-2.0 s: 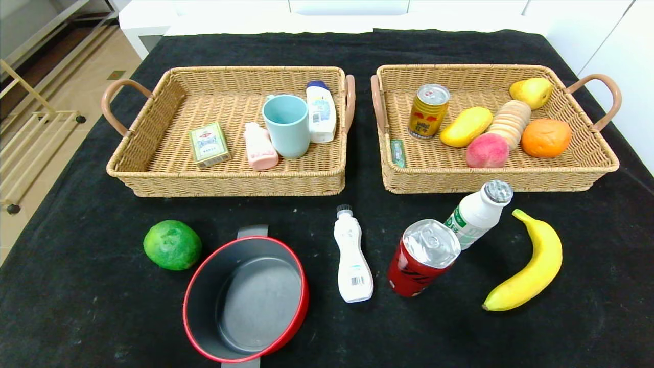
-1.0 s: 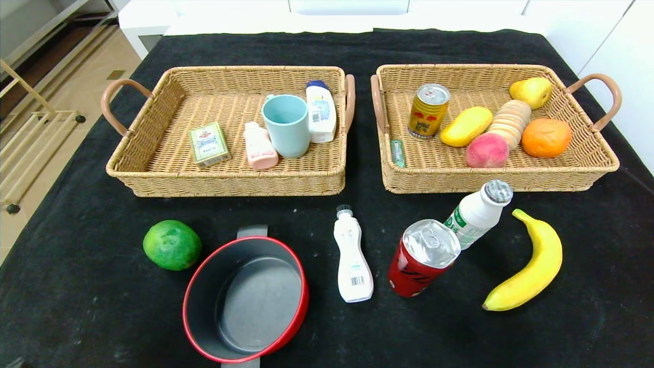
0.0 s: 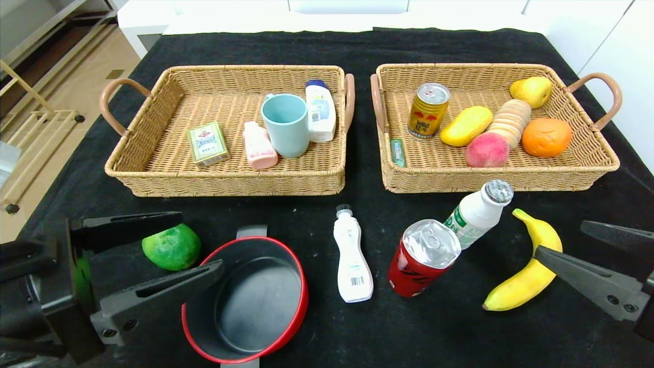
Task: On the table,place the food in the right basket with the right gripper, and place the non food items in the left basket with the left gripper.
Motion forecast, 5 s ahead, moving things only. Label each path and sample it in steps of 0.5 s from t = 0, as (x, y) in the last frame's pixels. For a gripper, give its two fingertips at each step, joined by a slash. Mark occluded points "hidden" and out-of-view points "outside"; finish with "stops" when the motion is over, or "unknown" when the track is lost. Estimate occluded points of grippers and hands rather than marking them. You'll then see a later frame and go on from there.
yellow banana: (535, 265) (535, 265) (535, 265) (535, 265) (535, 265) (535, 264) (532, 265) (528, 272) (534, 267) (570, 206) (566, 136)
robot's left gripper: (177, 218)/(213, 267) (177, 216)/(213, 265) (170, 214)/(206, 265) (163, 211)/(203, 258) (164, 213)/(205, 263) (163, 213)/(203, 264) (163, 214)/(203, 266) (163, 214)/(203, 267) stops
robot's right gripper: (544, 250)/(587, 226) (536, 252)/(582, 230) (550, 237)/(613, 235) (540, 235)/(607, 254) (518, 245)/(581, 267) (505, 250)/(564, 273) (518, 257)/(549, 270) (521, 263)/(544, 271) (525, 260)/(548, 269) (563, 198)/(587, 207) (575, 116)/(598, 125)

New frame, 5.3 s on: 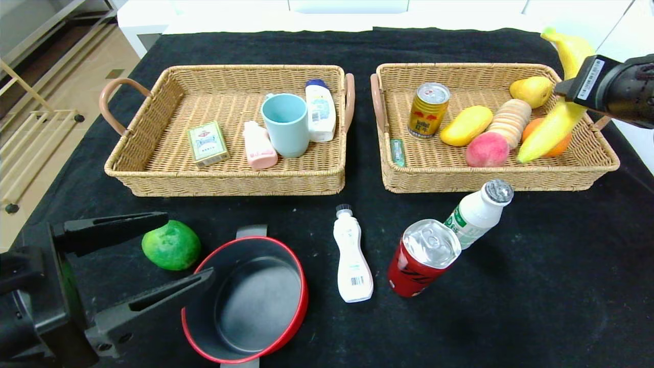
yellow banana: (564, 98) (538, 83) (512, 98) (490, 104) (474, 108) stops
robot's left gripper: (166, 219)/(206, 275) (164, 219)/(205, 275) (164, 218)/(205, 275) (164, 219)/(205, 276) (164, 219)/(205, 276) (164, 220)/(205, 277) (158, 216)/(199, 274) (157, 216)/(198, 275) (155, 215)/(196, 275) (150, 213)/(192, 274) (148, 211)/(190, 271)
robot's right gripper: (561, 93)/(583, 101) (539, 67)/(559, 76) (526, 70)/(551, 81) (514, 76)/(555, 92) (521, 119)/(574, 128) (547, 189)/(601, 182) (552, 271)/(597, 240) (528, 301)/(574, 261) (488, 263)/(539, 231) (468, 246)/(520, 222) (451, 226)/(504, 207)

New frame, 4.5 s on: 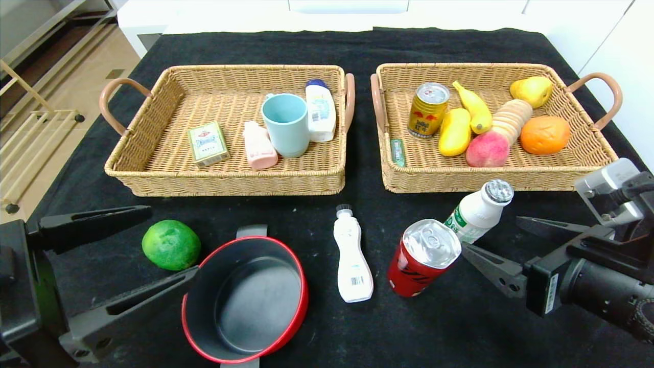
white drink bottle with green label: (476, 216) (476, 216) (476, 216) (476, 215) (476, 212) (488, 202) (505, 174) (525, 109) (534, 83) (535, 77) (521, 92)
robot's right gripper: (469, 247)/(522, 222) (452, 228)/(505, 209) (447, 218)/(501, 202) (460, 212)/(488, 205) (458, 214)/(484, 207) (461, 215)/(488, 207) (490, 173)/(518, 166) (508, 99)/(537, 99) (521, 76)/(550, 77) (530, 62)/(557, 66) (514, 79)/(544, 82)

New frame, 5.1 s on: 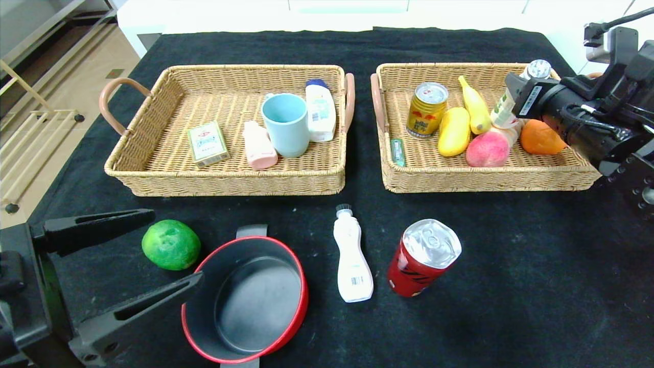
white drink bottle with green label: (519, 95) (518, 100) (515, 107) (511, 115) (509, 121) stops
robot's right gripper: (512, 79)/(545, 83) (505, 79)/(550, 84) (492, 104)/(543, 107) (502, 120)/(558, 121) (506, 185)/(560, 171) (496, 261)/(539, 226) (474, 327)/(511, 273) (436, 334)/(475, 276) (411, 315)/(455, 264) (394, 285)/(443, 241) (389, 275)/(439, 235)

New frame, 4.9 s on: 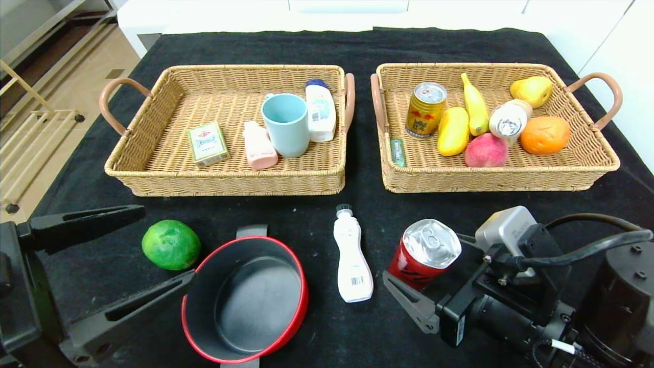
red soda can: (422, 259) (425, 255) (425, 255) (429, 229) (440, 166) (449, 109) (442, 109) (440, 118) (436, 134) stops
robot's right gripper: (389, 277)/(438, 236) (401, 265)/(430, 242) (400, 266)/(428, 244) (403, 243)/(433, 223) (411, 167)/(445, 155) (424, 110)/(458, 104) (419, 111)/(451, 106) (418, 118)/(449, 113) (413, 120)/(455, 113) (413, 125)/(463, 117) (438, 149)/(493, 135)

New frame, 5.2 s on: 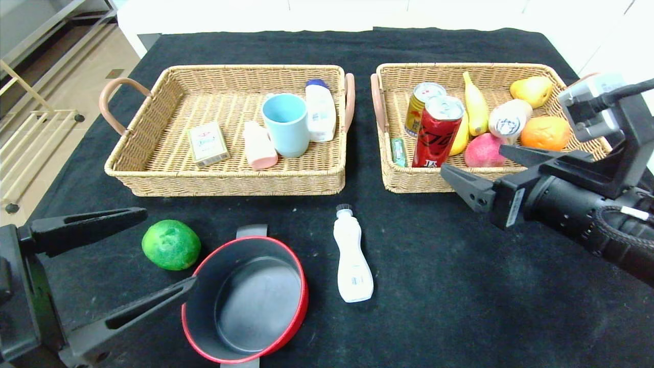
robot's left gripper: (146, 216)/(189, 283) (153, 221)/(196, 287) (156, 224)/(199, 288) (157, 225)/(202, 286) (152, 212)/(200, 271) (132, 208)/(191, 249) (148, 242)/(207, 275) (183, 243)/(237, 279) (198, 248)/(250, 281) (206, 253)/(256, 284) (223, 260)/(245, 274)
robot's right gripper: (447, 173)/(503, 153) (433, 279)/(474, 224) (413, 344)/(437, 257) (383, 303)/(413, 231) (388, 311)/(417, 243) (393, 310)/(422, 240) (400, 293)/(433, 226) stops

